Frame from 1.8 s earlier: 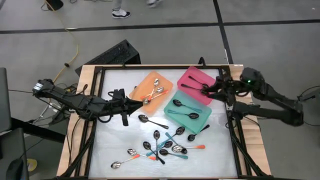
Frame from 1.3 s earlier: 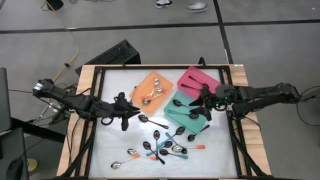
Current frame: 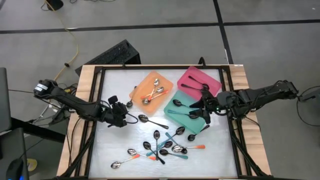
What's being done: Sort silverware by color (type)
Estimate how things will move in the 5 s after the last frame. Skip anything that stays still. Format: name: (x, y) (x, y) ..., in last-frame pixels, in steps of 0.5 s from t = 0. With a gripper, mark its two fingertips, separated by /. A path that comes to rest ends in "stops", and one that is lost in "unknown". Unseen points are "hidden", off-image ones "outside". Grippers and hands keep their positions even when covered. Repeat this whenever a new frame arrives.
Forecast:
black spoon: (131, 98) (131, 98) (131, 98) (131, 99) (131, 102) (131, 105) (127, 109) (134, 93) (142, 88) (144, 90) (145, 91)
robot's left gripper: (126, 106)/(128, 111) (127, 103)/(129, 108) (130, 106)/(131, 110) (127, 106)/(129, 110) (127, 107)/(127, 107) (130, 114)/(130, 114) (124, 118)/(124, 118) (129, 104)/(129, 104) (137, 100)/(137, 100) (146, 104)/(146, 104) (143, 99)/(143, 99)
robot's right gripper: (189, 113)/(190, 107) (189, 113)/(190, 107) (189, 113)/(190, 107) (189, 113)/(190, 107) (189, 113)/(190, 107) (189, 111)/(190, 106) (186, 111)/(187, 105) (168, 103)/(169, 98) (159, 94)/(157, 91) (150, 90)/(149, 87) (149, 100)/(148, 97)

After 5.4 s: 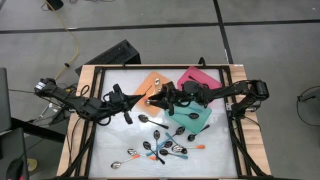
black spoon: (146, 92) (151, 100) (152, 103) (153, 104) (153, 103) (179, 81) (192, 79) (198, 81) (200, 82) (198, 85) (198, 87)
robot's left gripper: (142, 96)/(142, 96) (144, 102)/(144, 102) (144, 104)/(144, 104) (145, 104)/(145, 104) (144, 100)/(144, 101) (140, 96)/(141, 99) (133, 93)/(134, 96) (131, 95)/(132, 97) (125, 92)/(125, 94) (125, 93)/(125, 94) (130, 98)/(130, 100)
robot's right gripper: (150, 104)/(149, 99) (158, 107)/(158, 99) (151, 109)/(151, 99) (151, 106)/(150, 102) (152, 103)/(152, 103) (180, 80)/(180, 80) (198, 81)/(198, 81) (200, 84)/(200, 84) (202, 85)/(202, 85) (199, 87)/(200, 87) (198, 87)/(202, 84)

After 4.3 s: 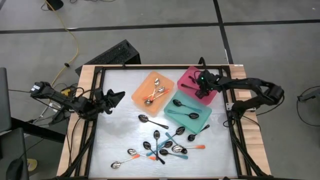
robot's left gripper: (125, 93)/(125, 94) (128, 95)/(128, 96) (136, 109)/(136, 112) (137, 143)/(136, 146) (137, 152)/(137, 155) (147, 134)/(148, 137) (160, 128)/(161, 131) (159, 123)/(160, 126) (163, 126)/(165, 130) (173, 128)/(175, 131) (175, 134)/(177, 137)
robot's right gripper: (200, 87)/(200, 87) (199, 89)/(201, 87) (199, 82)/(203, 77) (201, 84)/(205, 80) (199, 89)/(202, 85) (197, 94)/(200, 89) (199, 115)/(199, 109) (197, 131)/(198, 125) (196, 143)/(197, 137) (199, 146)/(200, 140) (199, 147)/(200, 141)

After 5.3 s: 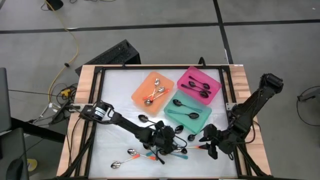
teal-handled spoon: (170, 136) (170, 136) (169, 137) (169, 136) (169, 128) (169, 123) (169, 121) (169, 119) (169, 114) (179, 101) (188, 97)
robot's left gripper: (173, 132)/(175, 135) (172, 131)/(172, 132) (171, 134)/(171, 134) (171, 133)/(171, 133) (173, 123)/(173, 123) (172, 118)/(172, 118) (172, 117)/(172, 117) (172, 114)/(172, 114) (173, 114)/(174, 115) (158, 98)/(161, 101) (145, 93)/(148, 96)
robot's right gripper: (199, 148)/(200, 142) (199, 148)/(199, 142) (198, 148)/(199, 142) (198, 147)/(199, 141) (193, 139)/(194, 134) (179, 117)/(182, 114) (177, 109)/(180, 107) (178, 109)/(178, 108) (179, 108)/(179, 108) (186, 95)/(186, 95) (204, 92)/(204, 92)

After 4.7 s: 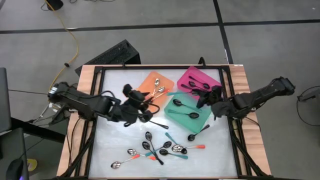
teal-handled spoon: (185, 93) (191, 99) (194, 103) (195, 106) (192, 106) (189, 108) (187, 110) stops
robot's left gripper: (150, 93)/(153, 97) (145, 94)/(148, 97) (137, 94)/(140, 98) (121, 91)/(124, 95) (119, 95)/(122, 99) (120, 99)/(121, 104) (123, 111)/(124, 116) (133, 145)/(133, 150) (137, 167)/(137, 172) (133, 165)/(133, 169) (129, 167)/(129, 171)
robot's right gripper: (197, 90)/(197, 90) (204, 96)/(204, 96) (204, 100)/(205, 100) (204, 103)/(204, 103) (200, 104)/(200, 104) (199, 108)/(202, 107) (194, 113)/(199, 108) (192, 117)/(195, 109) (200, 132)/(202, 124) (203, 136)/(205, 129) (204, 137)/(206, 130)

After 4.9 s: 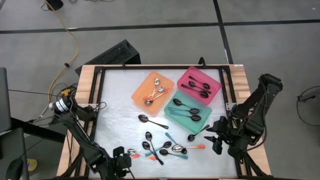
robot's left gripper: (130, 167)/(130, 172) (130, 165)/(130, 170) (128, 167)/(128, 171) (127, 166)/(127, 169) (127, 166)/(127, 166) (130, 164)/(130, 164) (130, 165)/(130, 167) (128, 157)/(129, 163) (126, 157)/(127, 162) (126, 159)/(126, 159) (130, 158)/(130, 158)

